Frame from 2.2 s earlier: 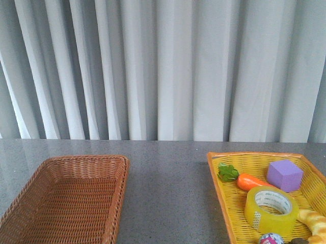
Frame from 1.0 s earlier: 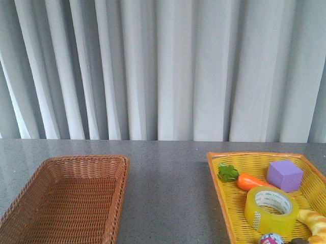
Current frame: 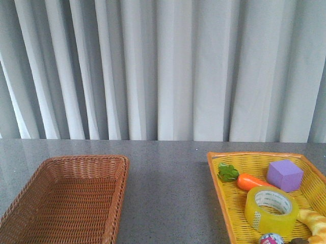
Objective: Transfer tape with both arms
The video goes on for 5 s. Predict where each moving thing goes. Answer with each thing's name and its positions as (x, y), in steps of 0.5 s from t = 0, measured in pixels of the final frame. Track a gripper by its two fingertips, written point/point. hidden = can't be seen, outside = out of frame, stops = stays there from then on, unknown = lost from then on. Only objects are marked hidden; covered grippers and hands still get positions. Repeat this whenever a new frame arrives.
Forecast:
yellow tape roll: (271, 210) (271, 210) (271, 210) (271, 210) (271, 210) (271, 210) (271, 210) (271, 210) (271, 208) (242, 174) (162, 193)
robot's right gripper: outside outside outside outside (310, 197)/outside (288, 197)/(312, 198) (286, 207)/(302, 207) (286, 205)/(295, 205) (287, 200)/(296, 200) (257, 161)/(265, 159) (174, 177)/(181, 173)

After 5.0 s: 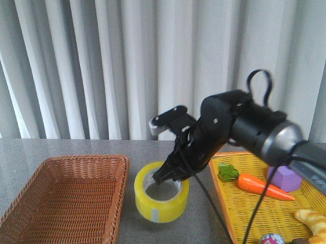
yellow tape roll: (161, 192) (165, 219) (167, 223) (167, 223) (167, 223) (167, 223) (167, 223) (167, 223) (167, 223) (167, 223) (168, 226)
robot's left gripper: outside outside outside outside outside outside (38, 207)/(62, 231) (130, 197)/(148, 220) (156, 189)/(170, 208) (157, 206)/(167, 222) (157, 217)/(164, 224)
robot's right gripper: (174, 176)/(181, 172) (174, 199)/(182, 194) (172, 153)/(190, 144) (231, 164)/(249, 157) outside outside outside stops

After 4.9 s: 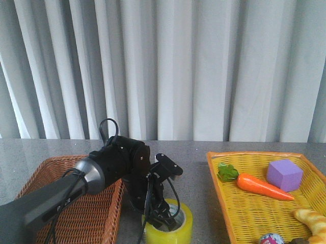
yellow tape roll: (168, 224) (166, 215) (125, 171) (90, 170) (75, 207) (78, 214) stops
robot's left gripper: (154, 216)/(163, 225) (156, 211)/(161, 217) (128, 153)/(134, 158) (62, 160)/(69, 163) (63, 194)/(70, 198) (56, 193)/(74, 202) outside/(19, 182) outside outside outside outside

